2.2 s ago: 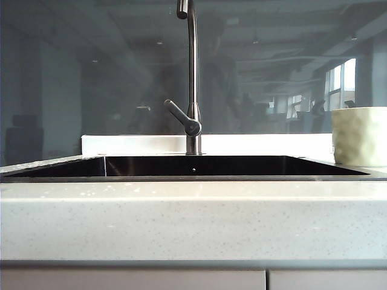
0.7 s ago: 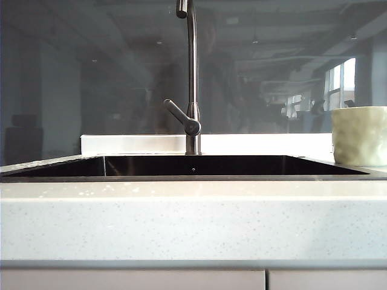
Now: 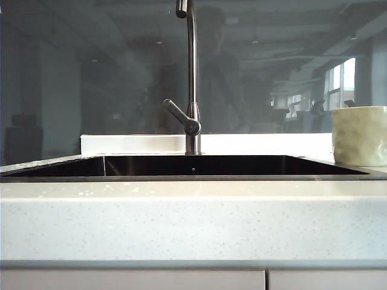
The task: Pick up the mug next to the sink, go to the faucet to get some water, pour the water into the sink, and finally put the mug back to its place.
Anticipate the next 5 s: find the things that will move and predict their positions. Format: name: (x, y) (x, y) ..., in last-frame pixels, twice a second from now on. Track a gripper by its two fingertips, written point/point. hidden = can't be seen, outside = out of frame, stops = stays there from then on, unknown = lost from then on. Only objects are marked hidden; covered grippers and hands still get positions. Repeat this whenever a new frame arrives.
pale yellow mug: (363, 137) (363, 137) (363, 137) (367, 135) (341, 109) (269, 60) (217, 37) (201, 35) (194, 35) (190, 37) (190, 34)
robot's left gripper: outside outside outside outside (23, 49)/(26, 49) (98, 106)/(100, 106) (138, 116)/(151, 108) (161, 108)/(173, 97) (170, 105)/(181, 94) (173, 105)/(182, 92) (176, 104)/(181, 88)
robot's right gripper: outside outside outside outside outside (286, 64)/(288, 65) (237, 48)/(239, 49) (234, 43)/(237, 44) (215, 46)/(218, 47) (216, 42)/(219, 43) (216, 39)/(219, 40)

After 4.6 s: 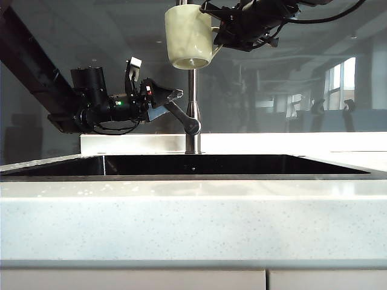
pale yellow mug: (190, 37) (190, 32) (190, 32) (190, 32) (190, 34) (190, 35) (194, 39) (209, 49) (236, 51) (241, 55) (241, 54)
robot's left gripper: (174, 105)/(182, 92) (177, 105)/(181, 88) (178, 104)/(180, 86) (174, 104)/(182, 94) (167, 110)/(181, 102) (166, 110)/(181, 105) (156, 107)/(176, 102) (169, 100)/(176, 91) (166, 100)/(172, 91) (143, 104)/(148, 92) (138, 106)/(143, 92)
robot's right gripper: (216, 42)/(219, 43) (216, 37)/(219, 38) (217, 37)/(219, 38) (217, 37)/(219, 38) (216, 37)/(219, 38) (216, 38)/(219, 39) (216, 39)/(219, 40) (234, 49)/(237, 50) (245, 32)/(247, 31) (232, 26)/(233, 24) (222, 23)/(222, 20)

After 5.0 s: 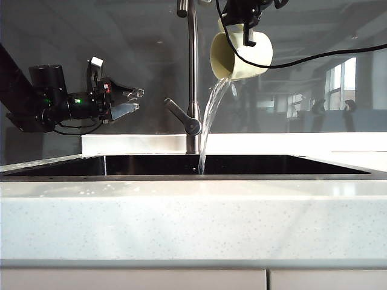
pale yellow mug: (241, 54) (239, 52) (240, 53) (244, 65) (275, 81) (327, 99) (357, 116) (360, 126) (360, 131) (362, 133) (364, 136)
robot's right gripper: (222, 23)/(222, 20) (218, 20)/(218, 17) (219, 20)/(219, 17) (249, 44)/(252, 43) (286, 69)/(289, 69) (362, 88)/(366, 88) outside outside outside outside outside

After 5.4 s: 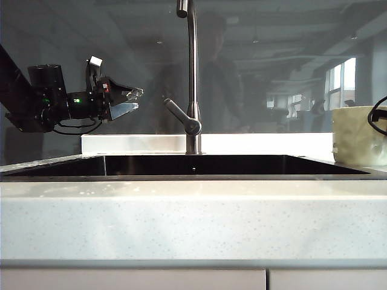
robot's left gripper: (137, 105)/(142, 92) (137, 105)/(142, 92) (117, 76)/(117, 75) outside outside outside outside outside outside outside outside

